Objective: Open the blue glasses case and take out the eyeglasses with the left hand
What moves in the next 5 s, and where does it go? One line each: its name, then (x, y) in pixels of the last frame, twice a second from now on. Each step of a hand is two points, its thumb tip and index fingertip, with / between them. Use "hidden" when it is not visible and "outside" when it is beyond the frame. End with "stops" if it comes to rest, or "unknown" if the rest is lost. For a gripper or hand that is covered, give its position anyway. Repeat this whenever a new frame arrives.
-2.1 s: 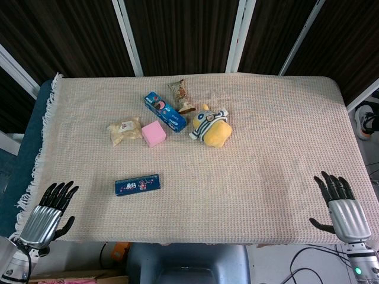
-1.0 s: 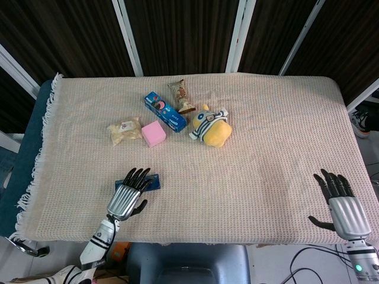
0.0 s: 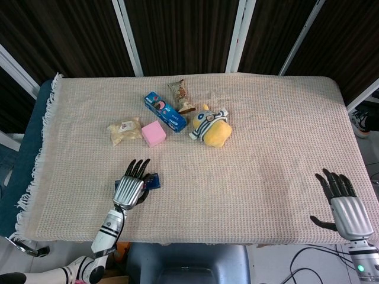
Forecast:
blue glasses case: (137, 184) (137, 184) (137, 183) (137, 182) (136, 181) (135, 180) (134, 178) (134, 173) stops
left robot hand: (148, 189)/(154, 176) (147, 189)/(152, 176) (149, 188)/(153, 176) (147, 188)/(151, 175) (146, 185)/(151, 173) (144, 179)/(147, 169) (140, 168)/(142, 159) (138, 166)/(142, 149) (118, 182)/(123, 173) (116, 188)/(123, 180) (112, 193)/(117, 186)

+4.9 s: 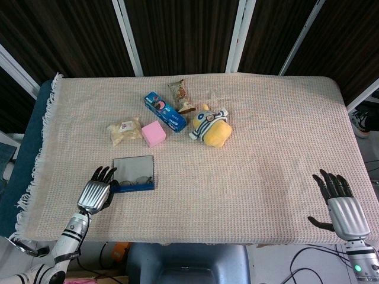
blue glasses case: (133, 174) (129, 179) (128, 194) (132, 206) (140, 206) (148, 201) (150, 198) stops
thin-framed eyeglasses: (134, 182) (133, 186) (135, 195) (140, 199) (144, 196) (147, 188) stops
left robot hand: (113, 192)/(118, 184) (110, 199)/(115, 192) (126, 218)/(133, 209) (143, 220)/(150, 210) (152, 207)/(159, 198) (152, 194)/(159, 183) (150, 190)/(157, 177) (146, 186)/(153, 174) (144, 185)/(150, 173) stops
right robot hand: (308, 217)/(313, 175) (307, 218)/(313, 175) (309, 219)/(314, 176) (312, 219)/(318, 175) stops

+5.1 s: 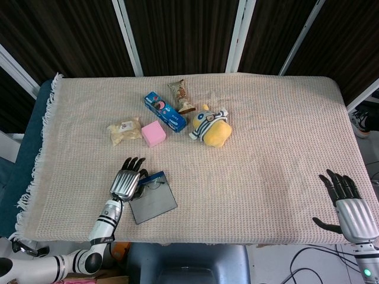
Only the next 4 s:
blue glasses case: (150, 198) (149, 198) (148, 195) (146, 191) (144, 186) (142, 180) (137, 170) stops
thin-framed eyeglasses: (147, 186) (147, 186) (147, 185) (147, 182) (151, 189) (159, 203) stops
left robot hand: (143, 185)/(147, 176) (143, 185)/(147, 176) (144, 182)/(148, 174) (143, 178)/(147, 170) (142, 173)/(145, 166) (139, 166)/(142, 159) (132, 159)/(134, 145) (122, 170)/(123, 144) (110, 183)/(114, 155)

